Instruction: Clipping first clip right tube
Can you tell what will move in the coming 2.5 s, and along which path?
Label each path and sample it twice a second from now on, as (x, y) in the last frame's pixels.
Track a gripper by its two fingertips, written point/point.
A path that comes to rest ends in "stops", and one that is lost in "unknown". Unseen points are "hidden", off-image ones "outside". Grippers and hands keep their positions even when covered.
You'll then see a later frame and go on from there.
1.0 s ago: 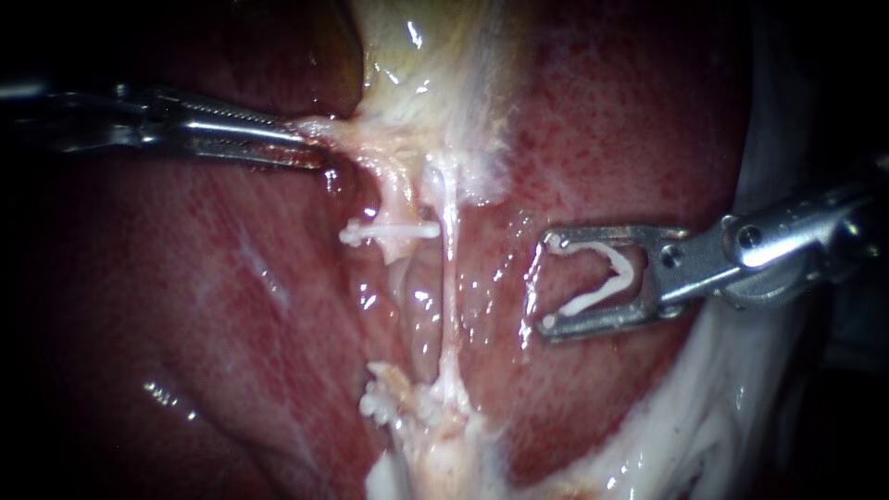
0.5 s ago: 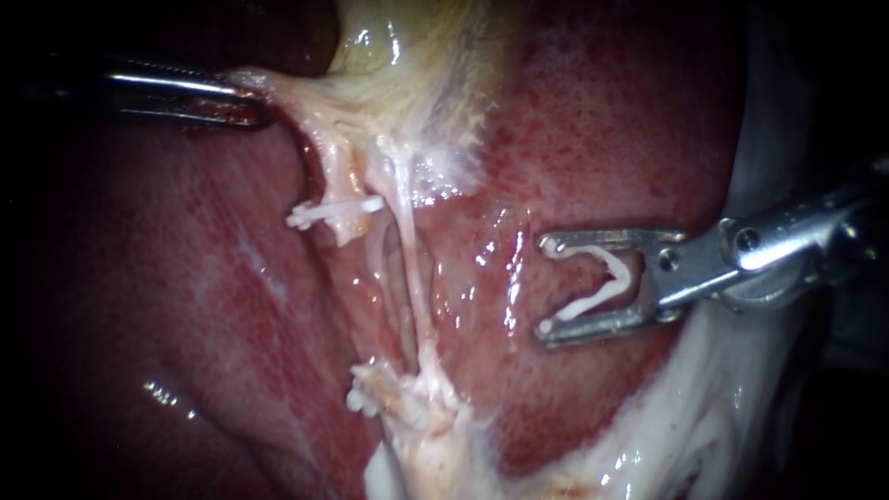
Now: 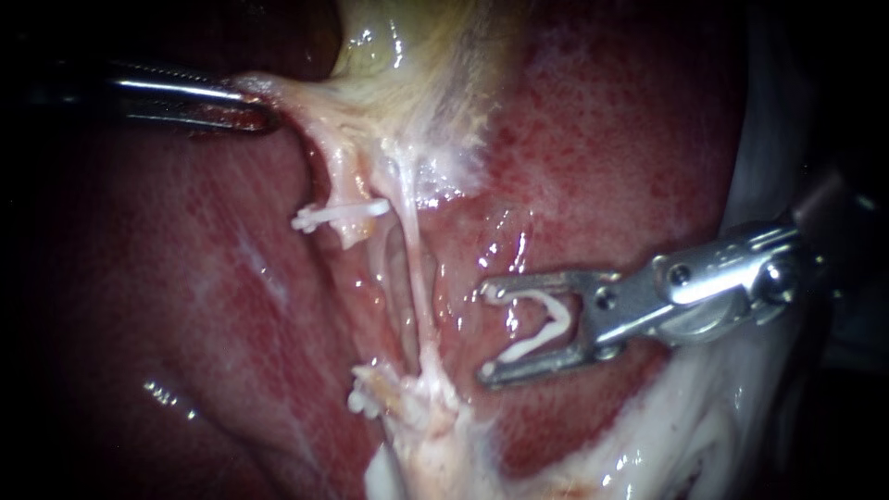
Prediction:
white surgical clip: (532, 324) (488, 330) (458, 342) (433, 356) (428, 378) (420, 381)
right gripper: (482, 287)/(481, 376) (442, 301)/(439, 379) (414, 314)/(410, 389) (388, 331)/(386, 403) (375, 362)/(382, 426) (368, 378)/(372, 399)

